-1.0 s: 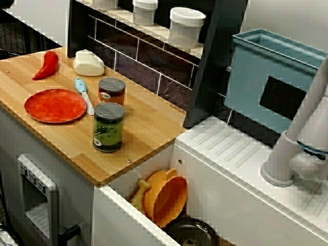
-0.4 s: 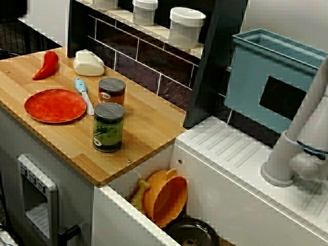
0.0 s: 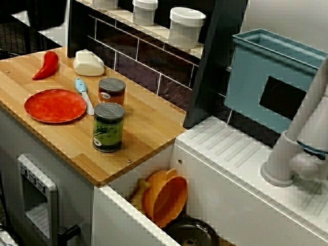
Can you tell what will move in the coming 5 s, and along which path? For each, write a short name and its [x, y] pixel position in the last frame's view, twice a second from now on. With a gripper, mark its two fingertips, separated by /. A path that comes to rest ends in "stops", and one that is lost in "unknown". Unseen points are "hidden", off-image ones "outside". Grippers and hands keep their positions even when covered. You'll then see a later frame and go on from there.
black robot gripper: [3, 9]/[40, 29] [64, 62]/[101, 92] [91, 86]/[131, 114] [115, 114]/[156, 142] [137, 127]/[178, 151] [147, 124]/[186, 144] [145, 116]/[183, 134] [147, 132]/[176, 148] [152, 155]/[168, 166] [156, 163]/[162, 167] [151, 152]/[157, 156]

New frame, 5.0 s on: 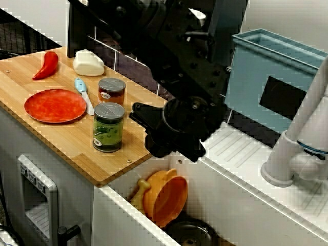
green-labeled can: [108, 127] [108, 127] [108, 127] [108, 127] [108, 127] [108, 127] [105, 125] [100, 120] [98, 118] [97, 118] [94, 115]
black robot gripper: [151, 152]/[157, 156] [147, 145]/[153, 150] [145, 140]/[151, 144] [144, 135]/[150, 139] [135, 135]/[141, 139] [125, 134]/[131, 138] [121, 124]/[127, 128] [117, 118]/[123, 122] [114, 119]/[120, 123] [103, 125]/[109, 130] [98, 119]/[104, 124]

